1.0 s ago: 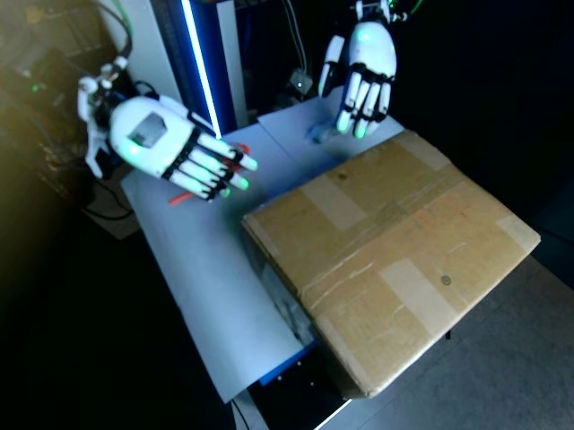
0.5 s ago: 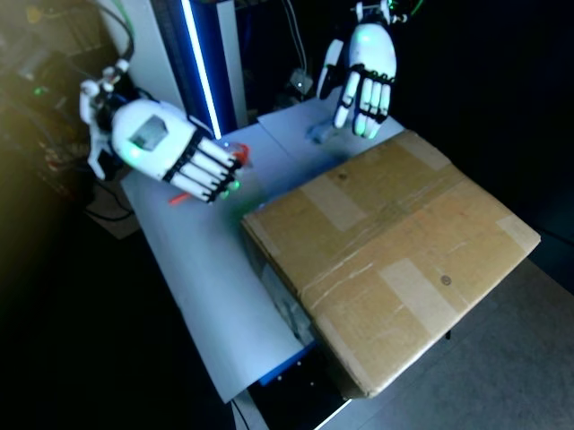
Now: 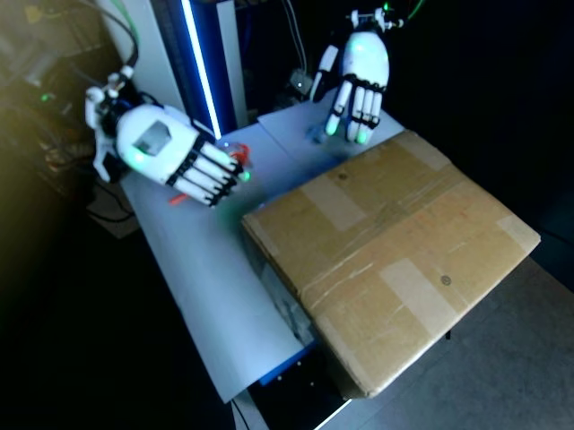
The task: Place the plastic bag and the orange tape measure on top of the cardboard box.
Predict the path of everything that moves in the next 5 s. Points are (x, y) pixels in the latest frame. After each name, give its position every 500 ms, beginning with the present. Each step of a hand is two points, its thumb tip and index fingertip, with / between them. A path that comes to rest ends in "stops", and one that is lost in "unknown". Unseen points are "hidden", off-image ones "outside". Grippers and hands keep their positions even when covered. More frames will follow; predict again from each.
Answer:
orange tape measure: (233, 159) (233, 159) (234, 159) (234, 159) (226, 157) (219, 155) (231, 151) (253, 142) (272, 144) (296, 160) (334, 183)
small white plastic bag: (326, 131) (326, 131) (327, 131) (329, 132) (331, 132) (343, 129) (352, 114) (364, 95) (382, 89) (403, 104) (436, 124)
left robot hand: (218, 143)/(247, 176) (221, 148)/(246, 181) (222, 151)/(254, 186) (220, 155)/(245, 178) (220, 153)/(243, 176) (220, 150)/(240, 174) (235, 141)/(254, 158) (255, 128)/(275, 138) (269, 126)/(289, 140) (287, 130)/(309, 146) (328, 141)/(353, 161)
right robot hand: (314, 99)/(330, 133) (312, 108)/(326, 142) (314, 114)/(326, 146) (325, 122)/(325, 148) (327, 122)/(329, 143) (341, 120)/(346, 138) (349, 103)/(353, 120) (359, 82)/(363, 101) (378, 72)/(383, 93) (398, 83)/(405, 106) (424, 102)/(438, 127)

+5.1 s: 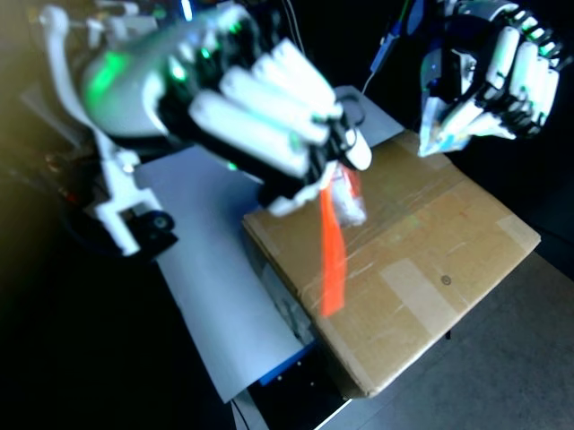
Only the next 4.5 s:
orange tape measure: (342, 188) (364, 228) (370, 248) (356, 234) (343, 219) (338, 213) stops
small white plastic bag: (443, 128) (443, 132) (445, 137) (431, 156) (418, 176) (413, 184) stops
left robot hand: (336, 143)/(362, 164) (361, 176)/(380, 194) (366, 211)/(388, 226) (385, 156)/(415, 207) (405, 101)/(442, 188) (376, 80)/(405, 140) (315, 83)/(326, 72) (258, 76)/(229, 15) (226, 40)/(94, 2) outside
right robot hand: (430, 106)/(445, 131) (423, 121)/(449, 142) (427, 121)/(447, 145) (433, 123)/(464, 153) (439, 125)/(481, 161) (443, 109)/(491, 124) (445, 82)/(497, 58) (448, 61)/(502, 4) outside outside

